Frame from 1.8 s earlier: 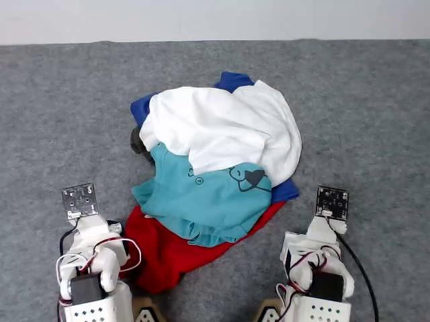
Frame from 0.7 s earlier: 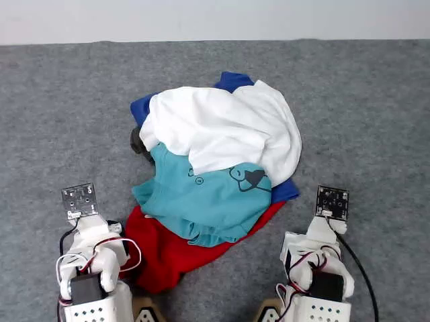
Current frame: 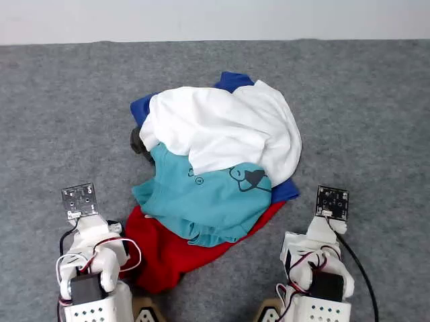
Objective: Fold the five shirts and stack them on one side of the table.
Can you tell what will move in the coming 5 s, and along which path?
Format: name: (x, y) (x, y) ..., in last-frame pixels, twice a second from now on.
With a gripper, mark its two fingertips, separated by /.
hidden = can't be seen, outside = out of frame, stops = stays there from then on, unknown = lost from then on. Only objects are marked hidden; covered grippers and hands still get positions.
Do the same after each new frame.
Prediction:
teal shirt with bear print: (203, 197) (203, 197) (203, 197) (203, 197) (203, 197) (203, 197) (199, 195) (196, 193) (141, 181) (10, 156) (26, 186)
left gripper: (104, 231)/(114, 229) (104, 231)/(114, 229) (104, 231)/(114, 229) (96, 202)/(106, 199) (99, 179)/(122, 178) (144, 153)/(163, 166) (149, 162)/(162, 172) (153, 170)/(162, 178) (156, 176)/(162, 181) outside outside

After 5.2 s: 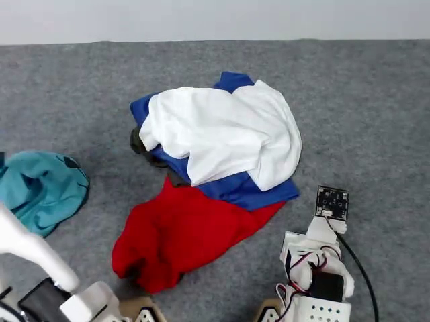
red shirt: (186, 233) (186, 233) (186, 233) (188, 232) (162, 223) (117, 208) (72, 194) (53, 190) stops
white shirt: (226, 132) (226, 132) (226, 132) (226, 132) (224, 133) (221, 135) (219, 137) stops
blue shirt: (218, 142) (218, 142) (218, 142) (218, 142) (215, 143) (211, 145) (206, 147) stops
left gripper: outside (75, 182)/(111, 199) (142, 226)/(165, 251) (152, 239)/(162, 249) outside outside outside (5, 138)/(37, 127) (110, 157)/(139, 166) (158, 166)/(188, 183) (164, 171)/(175, 179)

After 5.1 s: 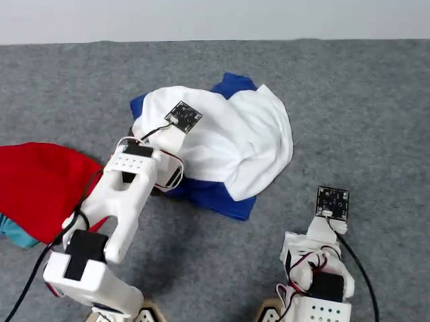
red shirt: (52, 191) (52, 191) (52, 191) (52, 191) (52, 191) (52, 191) (45, 193) (38, 194) (30, 196) stops
white shirt: (217, 138) (193, 126) (112, 144) (91, 156) (95, 156) (99, 160) (72, 156) (44, 152) (17, 149) stops
blue shirt: (204, 148) (178, 141) (136, 140) (128, 140) (128, 140) (126, 139) (97, 134) (68, 129) (39, 123) stops
dark olive shirt: (191, 150) (187, 150) (187, 150) (187, 150) (187, 150) (187, 150) (150, 150) (112, 149) (75, 149) stops
left gripper: (164, 172)/(170, 177) (114, 126)/(122, 127) outside outside (71, 119)/(103, 119) (118, 154)/(148, 170) outside outside outside outside outside

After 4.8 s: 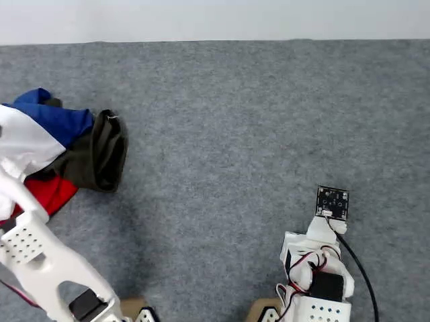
red shirt: (30, 196) (30, 196) (30, 196) (30, 196) (30, 196) (30, 196) (30, 196) (30, 196) (30, 196) (28, 201) (26, 206)
white shirt: (17, 149) (12, 142) (5, 113) (23, 91) (8, 135) (2, 152) hidden hidden hidden (66, 127) (107, 191)
blue shirt: (39, 123) (39, 125) (40, 125) (63, 124) (34, 135) (24, 133) (25, 132) (27, 131) (30, 128) (81, 151) (129, 176)
dark olive shirt: (75, 149) (75, 149) (71, 148) (70, 148) (70, 148) (70, 148) (70, 148) (70, 148) (70, 148) (64, 146) (59, 144)

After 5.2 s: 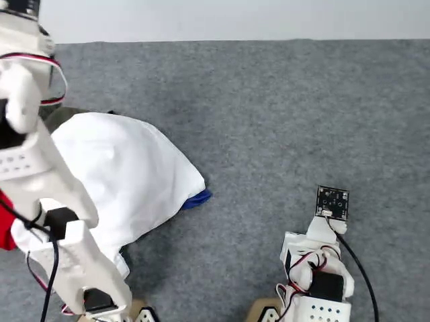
white shirt: (107, 191) (107, 191) (107, 191) (107, 191) (107, 191) (104, 191) (102, 191) stops
left gripper: (28, 75)/(52, 70) (126, 125)/(146, 132) (174, 162)/(193, 177) (176, 166)/(191, 180) (167, 163)/(182, 175) (179, 184)/(193, 196) (178, 179)/(187, 184) (163, 180)/(176, 187) (151, 183)/(166, 191) (153, 189)/(165, 197) (155, 177)/(162, 182)

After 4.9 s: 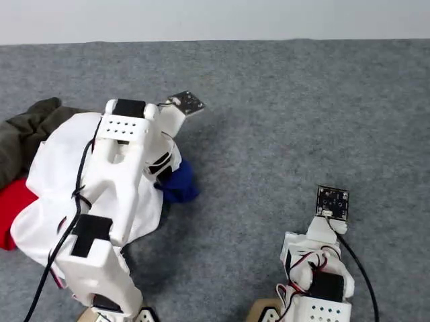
white shirt: (99, 191) (99, 191) (76, 191) (47, 191) (30, 193) (29, 195) stops
blue shirt: (125, 176) (125, 176) (124, 176) (123, 176) (123, 176) (123, 176) (123, 176) (123, 176) (123, 176) (138, 175) (153, 174)
left gripper: (155, 178)/(162, 182) (155, 175)/(162, 179) outside outside outside outside outside outside (168, 164)/(176, 170) (198, 167)/(206, 173) (228, 170)/(235, 176)

